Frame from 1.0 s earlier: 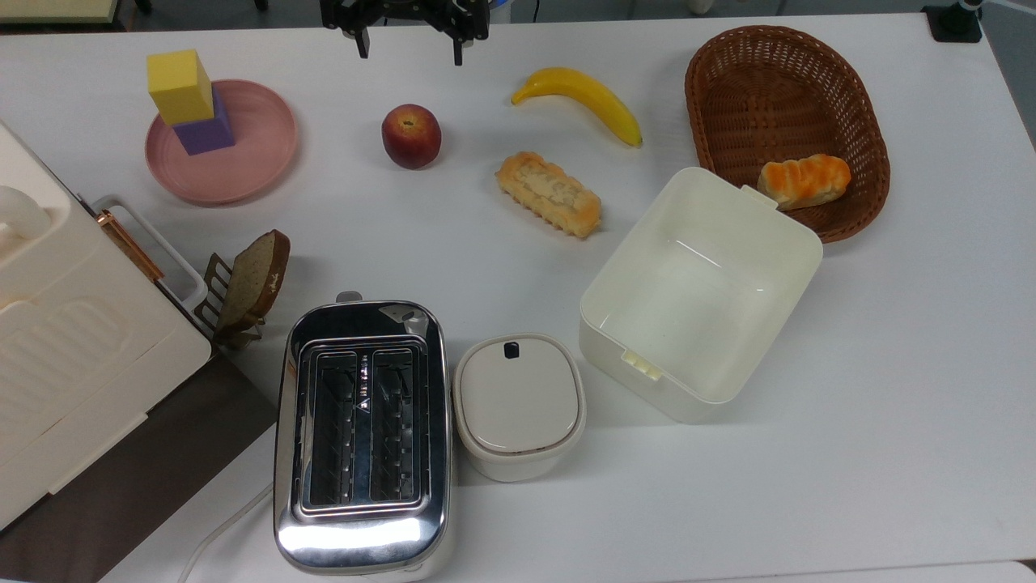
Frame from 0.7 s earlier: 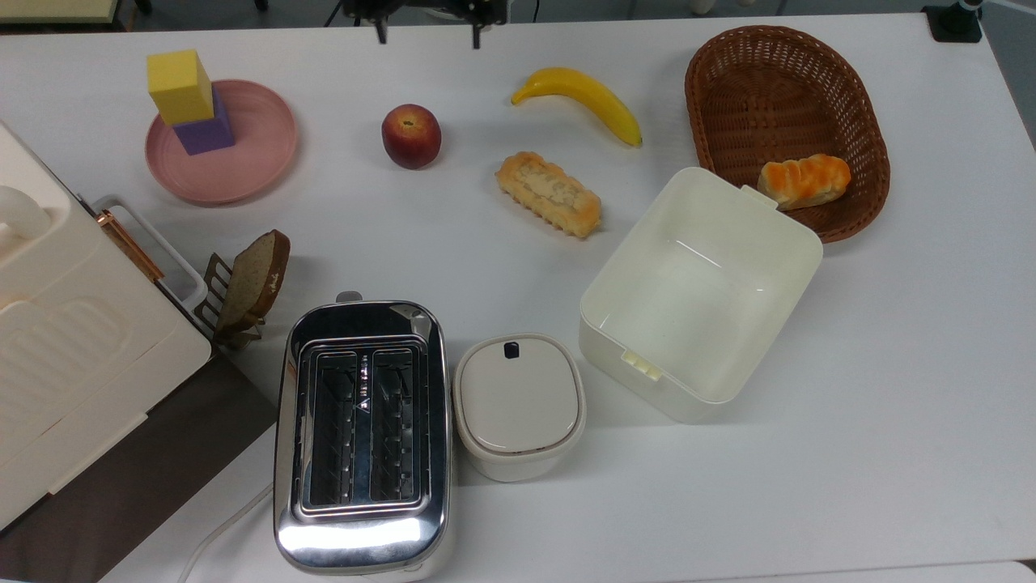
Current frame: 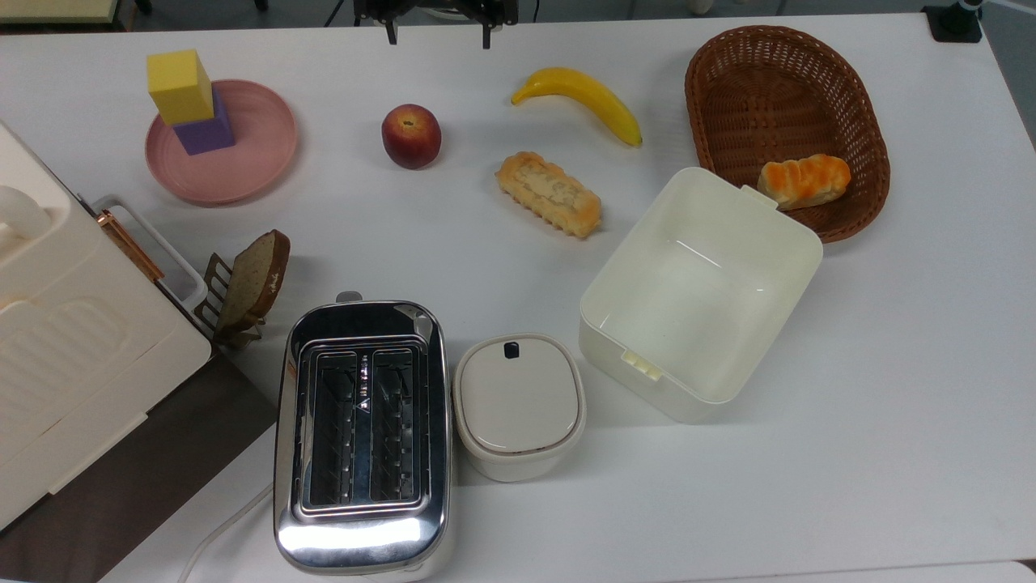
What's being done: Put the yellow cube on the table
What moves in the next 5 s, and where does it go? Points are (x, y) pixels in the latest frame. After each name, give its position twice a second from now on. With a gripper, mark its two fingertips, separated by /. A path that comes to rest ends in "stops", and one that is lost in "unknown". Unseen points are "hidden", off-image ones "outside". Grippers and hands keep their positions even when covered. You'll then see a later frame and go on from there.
gripper: (398, 40)/(483, 43) (400, 50)/(483, 53) (408, 63)/(489, 52) (416, 80)/(483, 36) (415, 83)/(479, 35) (415, 61)/(497, 54) (390, 53)/(473, 56) (213, 36)/(295, 34) (118, 52)/(196, 49) (121, 73)/(193, 56) (133, 77)/(202, 58)

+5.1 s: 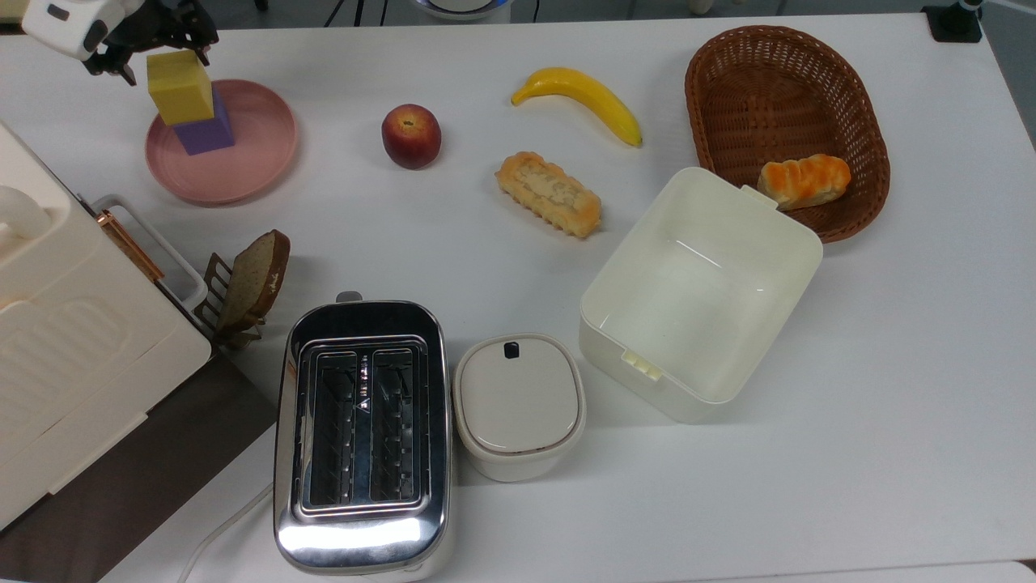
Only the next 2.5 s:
yellow cube: (180, 87) (185, 84) (300, 120) (434, 169) (469, 207) (461, 227)
gripper: (136, 80)/(204, 61) (144, 78)/(185, 68) (264, 112)/(307, 105) (437, 152)/(477, 153) (456, 172)/(522, 181) (420, 120)/(497, 133)

